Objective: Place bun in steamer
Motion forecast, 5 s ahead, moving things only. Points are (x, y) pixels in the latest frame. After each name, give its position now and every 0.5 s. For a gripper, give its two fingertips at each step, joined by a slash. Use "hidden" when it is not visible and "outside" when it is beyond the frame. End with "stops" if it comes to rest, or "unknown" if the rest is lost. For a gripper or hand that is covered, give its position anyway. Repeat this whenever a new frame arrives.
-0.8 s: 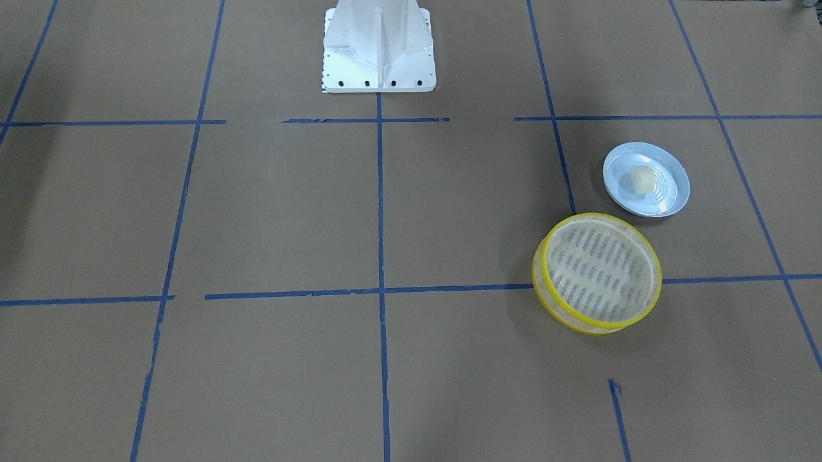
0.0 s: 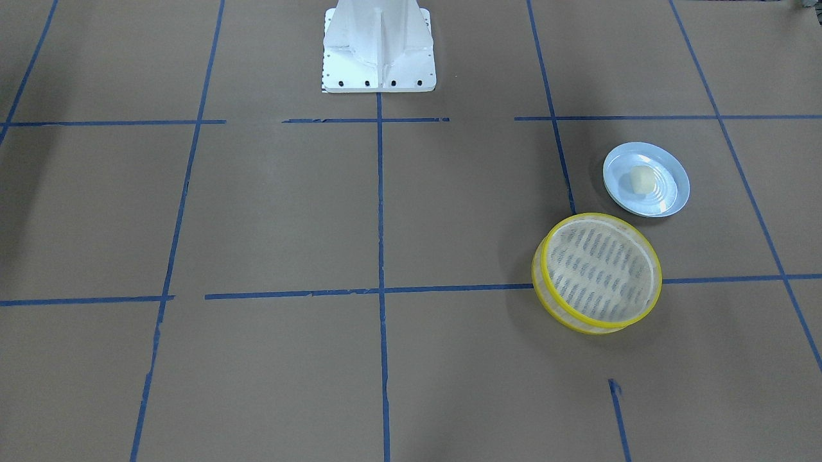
white bun: (643, 181) (643, 181) (643, 181) (643, 181) (643, 181) (644, 182) (646, 184) (646, 196) (645, 209) (645, 222) (633, 235)
robot's left gripper: outside (808, 180)/(763, 171) (701, 182)/(662, 181) (665, 178)/(627, 180) (659, 179)/(623, 181) (658, 181)/(627, 184) (652, 184)/(632, 186) (644, 184)/(635, 185) (649, 181)/(638, 181) (652, 218)/(640, 219) (632, 257)/(619, 259)

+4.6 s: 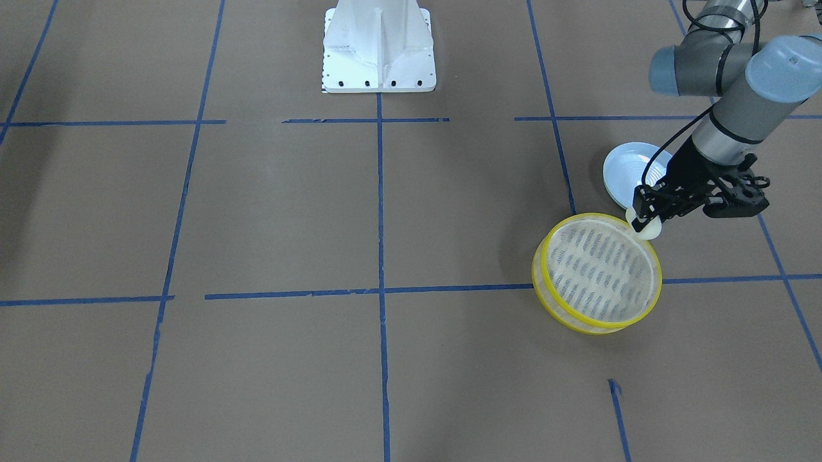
white bun: (645, 225) (630, 238) (615, 250) (600, 263) (595, 263) (593, 262) stops
robot's left gripper: (649, 228)/(636, 229) (627, 260)/(615, 261) (609, 266)/(595, 267) (604, 264)/(587, 266) (600, 262)/(583, 264) (609, 259)/(574, 261) (654, 251)/(608, 252) (805, 201)/(753, 192) outside outside outside

